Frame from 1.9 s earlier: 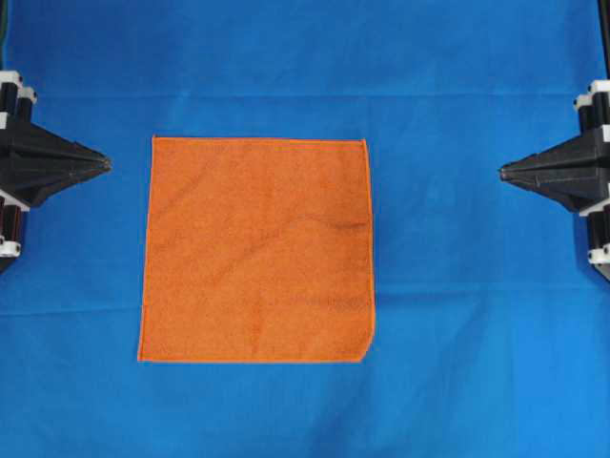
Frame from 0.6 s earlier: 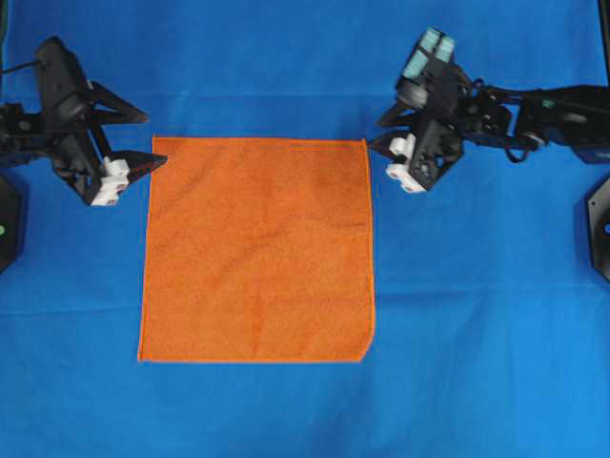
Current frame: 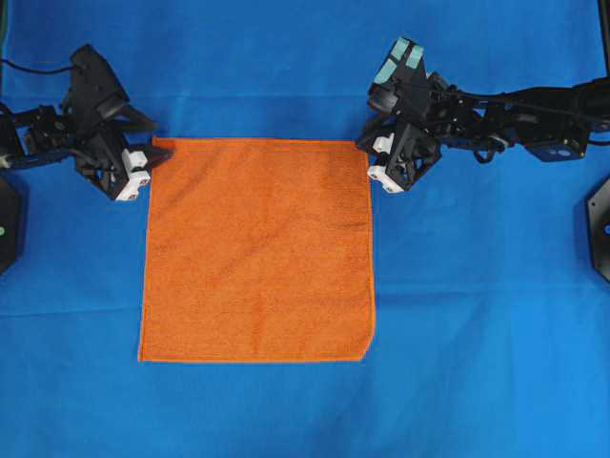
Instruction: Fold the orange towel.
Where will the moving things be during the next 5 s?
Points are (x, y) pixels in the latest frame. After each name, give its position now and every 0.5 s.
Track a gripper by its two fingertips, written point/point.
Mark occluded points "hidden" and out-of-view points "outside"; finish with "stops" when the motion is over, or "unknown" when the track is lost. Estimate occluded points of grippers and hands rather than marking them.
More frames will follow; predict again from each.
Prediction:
orange towel: (258, 251) (258, 250) (258, 249) (258, 257) (256, 285) (255, 296) (254, 302) stops
robot's left gripper: (157, 126)/(174, 156) (170, 154)/(171, 157) (169, 141)/(171, 144) (168, 175)/(169, 178) (147, 266)/(146, 270) (142, 335)/(141, 339) (145, 341)/(144, 345) (153, 316)/(142, 369) (162, 267)/(155, 318) (161, 226)/(160, 274) (159, 229)/(160, 263)
robot's right gripper: (353, 155)/(368, 124) (353, 149)/(359, 136) (351, 141)/(358, 127) (346, 176)/(351, 161) (349, 267)/(352, 251) (361, 340)/(362, 322) (363, 347)/(363, 329) (366, 381)/(365, 322) (351, 308)/(358, 256) (345, 269)/(356, 221) (349, 270)/(361, 226)

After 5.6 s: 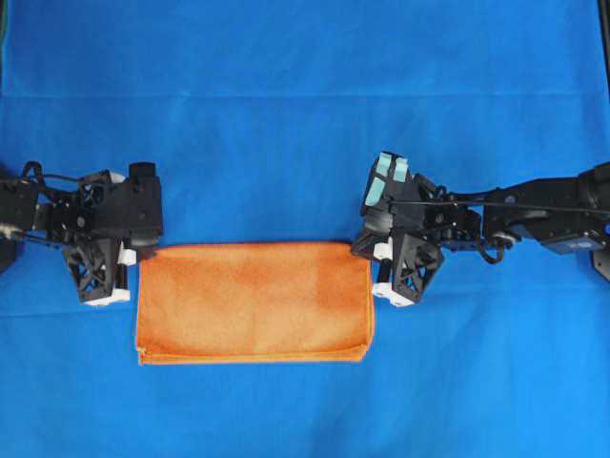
orange towel: (254, 302) (255, 276) (263, 247) (294, 209) (328, 180) (361, 190) (403, 199) (390, 196) (367, 192) (344, 187) (343, 187)
robot's left gripper: (151, 252)/(152, 256) (151, 244)/(151, 249) (146, 235)/(145, 241) (212, 272)/(211, 278) (309, 294)/(307, 300) (358, 303)/(357, 309) (435, 321)/(433, 327) (334, 306)/(333, 311) (312, 304)/(311, 309) (318, 296)/(310, 333) (314, 256)/(306, 296)
robot's right gripper: (353, 263)/(357, 246) (355, 259)/(357, 241) (364, 249)/(365, 229) (366, 135)/(373, 119) (344, 69)/(353, 54) (352, 67)/(361, 51) (404, 81)/(413, 65) (337, 89)/(345, 74) (324, 90)/(332, 75) (319, 101)/(339, 51) (329, 98)/(347, 47)

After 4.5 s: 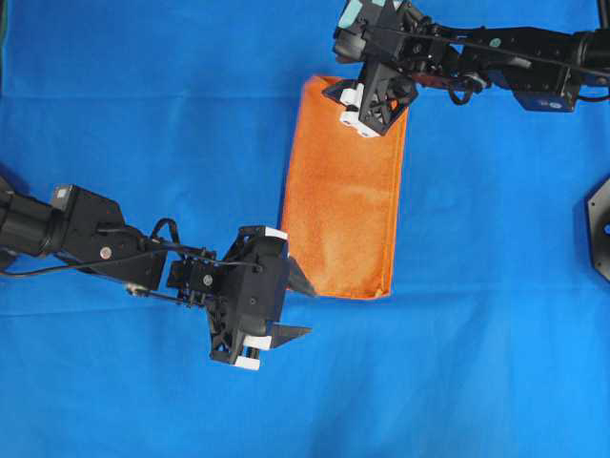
orange towel: (344, 187) (343, 187) (343, 187) (343, 187) (343, 187) (343, 187) (342, 187) (341, 186) (339, 165) (338, 163) (338, 191)
robot's left gripper: (318, 295)/(310, 333) (316, 262)/(307, 301) (228, 151)/(229, 192) (194, 142)/(196, 183) (234, 97)/(243, 144) (305, 57)/(324, 109) (310, 66)/(319, 89) (311, 87)/(312, 91) (303, 59)/(305, 63) (303, 59)/(304, 63) (293, 114)/(295, 119)
robot's right gripper: (318, 101)/(339, 51) (327, 97)/(346, 46) (405, 167)/(415, 109) (427, 180)/(436, 125) (412, 125)/(431, 77) (384, 119)/(408, 80) (386, 111)/(399, 91) (380, 106)/(388, 92) (375, 80)/(384, 66) (375, 80)/(384, 66) (372, 141)/(379, 125)

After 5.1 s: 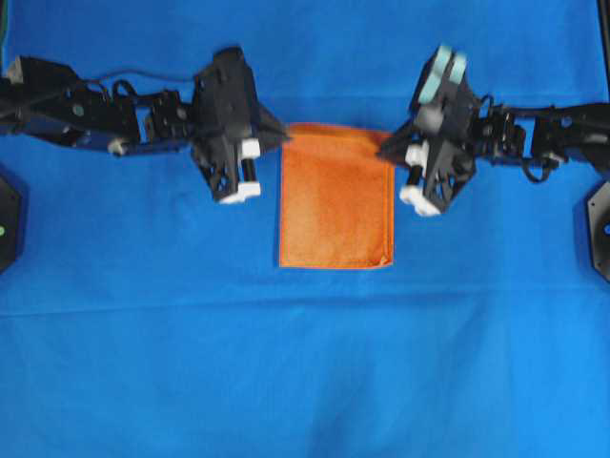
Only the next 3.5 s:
orange towel: (337, 197) (338, 214) stops
robot's left gripper: (294, 134)/(295, 138) (285, 219)/(285, 224) (288, 226)/(288, 232) (283, 223)/(280, 266) (236, 217)/(228, 266) (128, 170)/(121, 224) (87, 165)/(83, 215) (87, 166)/(84, 215)
robot's right gripper: (374, 160)/(380, 144) (378, 229)/(381, 211) (377, 237)/(380, 220) (376, 275)/(381, 229) (398, 277)/(398, 225) (469, 230)/(466, 172) (500, 226)/(499, 173) (502, 228)/(500, 176)

